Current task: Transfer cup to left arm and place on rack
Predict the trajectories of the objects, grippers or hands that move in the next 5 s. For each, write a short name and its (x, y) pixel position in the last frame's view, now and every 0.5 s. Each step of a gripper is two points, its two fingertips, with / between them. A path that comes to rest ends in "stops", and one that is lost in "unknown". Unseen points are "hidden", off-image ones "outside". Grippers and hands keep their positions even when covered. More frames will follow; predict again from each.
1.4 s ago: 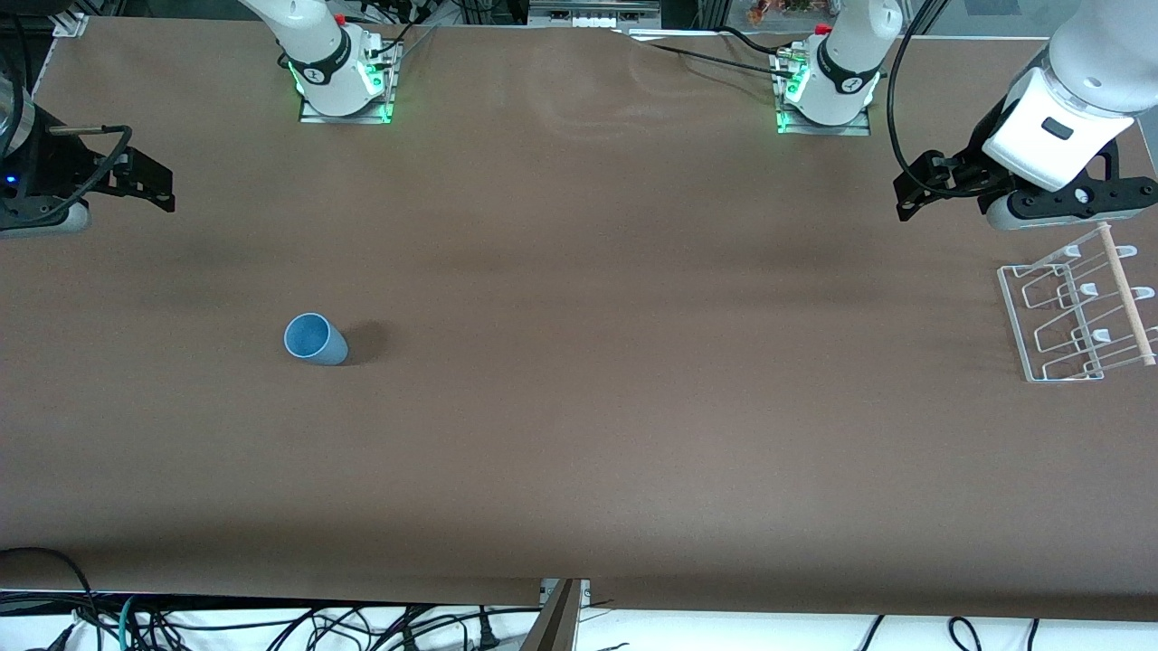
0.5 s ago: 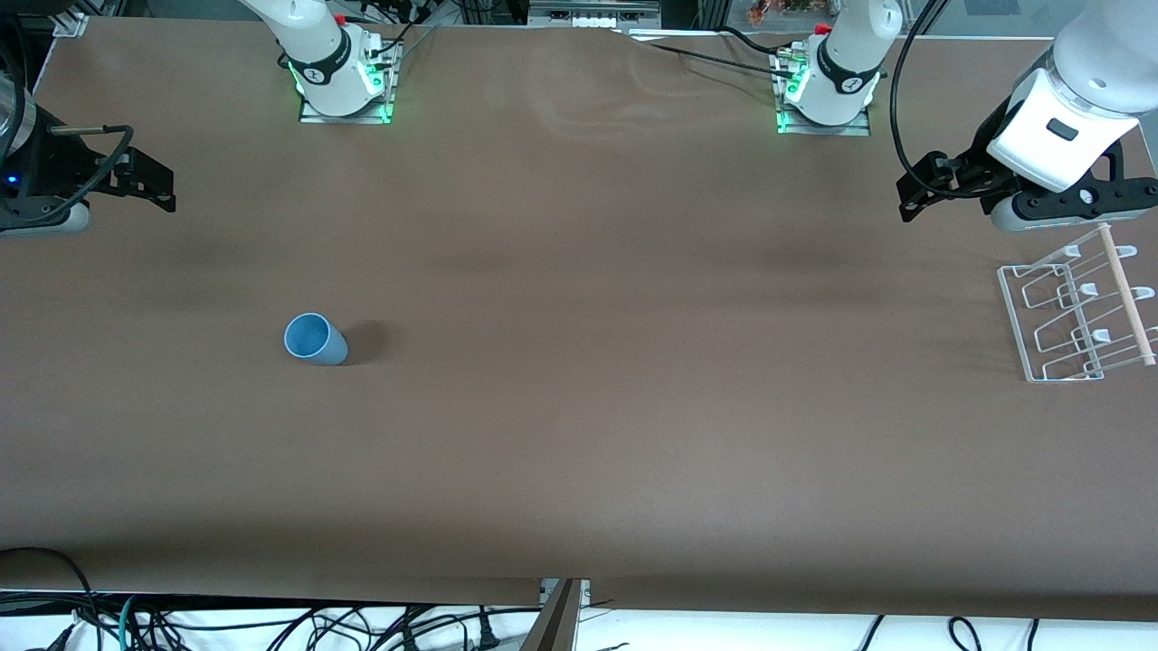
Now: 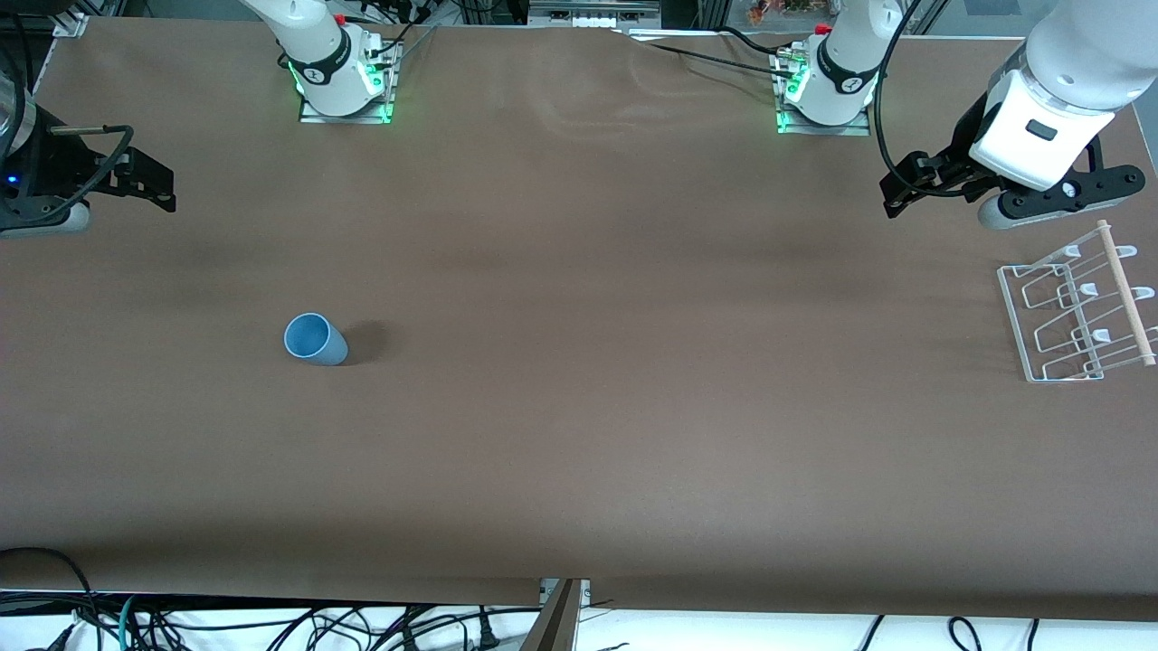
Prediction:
blue plastic cup: (315, 338) (315, 338) (315, 338) (315, 338) (315, 338) (315, 338) (315, 338) (334, 341) (408, 333) (514, 317) (580, 310)
robot's left gripper: (891, 209)/(962, 195) (899, 221)/(975, 207) (955, 238)/(1027, 226) (945, 236)/(1017, 224) (938, 233)/(1010, 223) (900, 213)/(975, 208) (895, 206)/(970, 202) (909, 217)/(984, 211) (910, 218)/(985, 212) (905, 222)/(979, 216) (905, 235)/(977, 229)
robot's right gripper: (90, 211)/(169, 205) (104, 224)/(180, 218) (127, 268)/(197, 264) (198, 327)/(256, 322) (238, 344)/(290, 340) (260, 344)/(308, 340) (281, 343)/(302, 341) (306, 343)/(308, 343) (381, 338)/(384, 337) (495, 313)/(497, 313) (598, 308)/(600, 309)

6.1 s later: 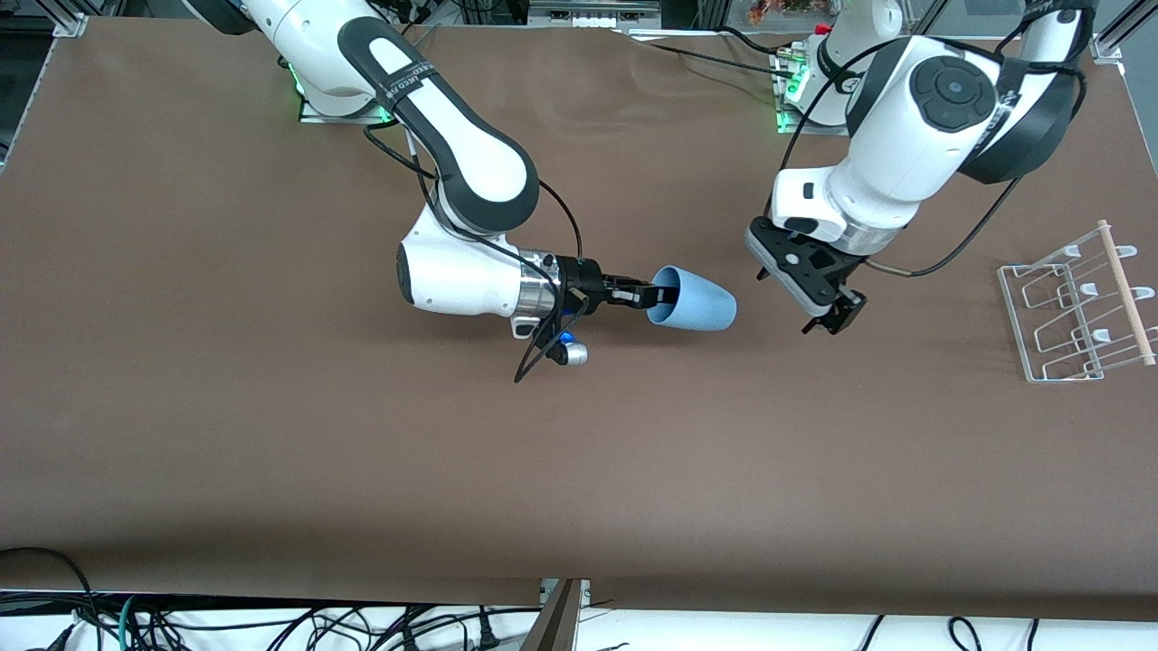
blue plastic cup: (693, 300) (695, 299) (697, 298) (697, 298) (705, 298) (765, 296) (899, 291) hidden hidden hidden hidden
robot's left gripper: (764, 278)/(806, 327) (728, 271)/(757, 324) (706, 279)/(733, 331) (696, 283)/(720, 332) (703, 294)/(721, 334) (769, 278)/(791, 319) (935, 259)/(968, 296) (1092, 232)/(1136, 264) (1133, 209)/outside (1121, 193)/(1153, 225) (1123, 187)/(1154, 219)
robot's right gripper: (673, 295)/(675, 296) (674, 293)/(676, 294) (677, 291)/(679, 292) (678, 287)/(680, 288) (674, 281)/(687, 284) (593, 303)/(626, 311) (472, 342)/(512, 327) (337, 349)/(392, 327) (152, 295)/(219, 283) (67, 249)/(143, 247) (56, 242)/(135, 241)

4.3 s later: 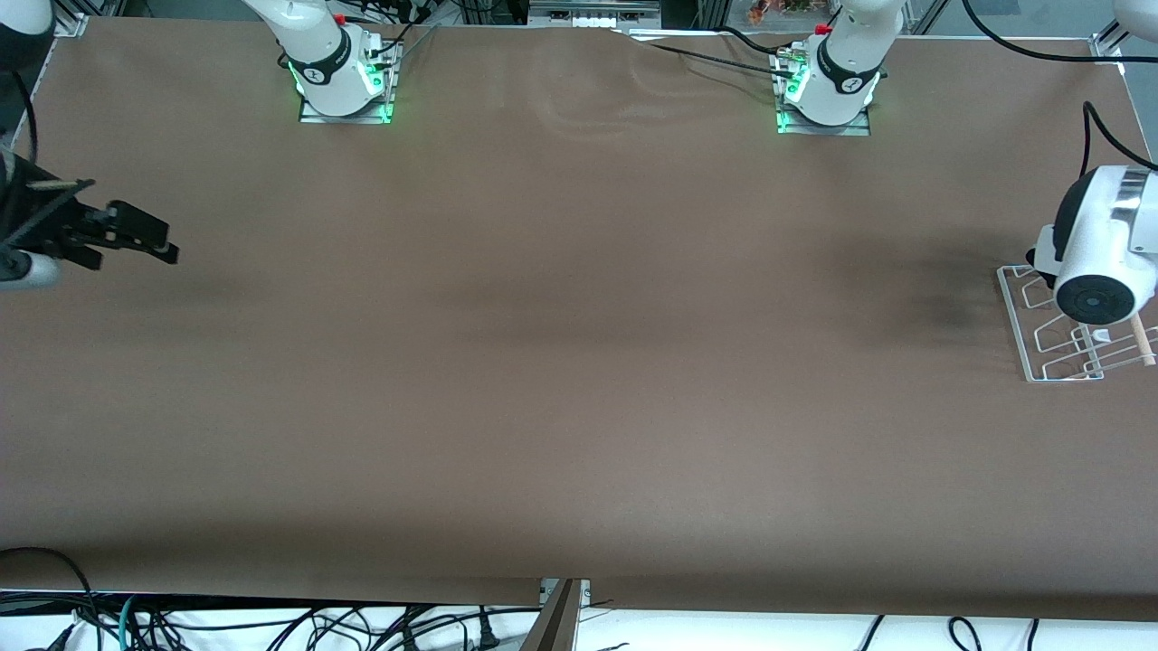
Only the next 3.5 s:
robot's left gripper: (1127, 197)/outside (1119, 187)/(1151, 219) (1124, 189)/(1156, 221) (1120, 197)/(1153, 229) (1109, 202)/(1142, 233) (1108, 203)/(1153, 244) (1120, 212)/outside (1050, 219)/(1126, 250)
robot's right gripper: (101, 262)/(171, 257) (53, 243)/(132, 242) (58, 242)/(137, 241) stops

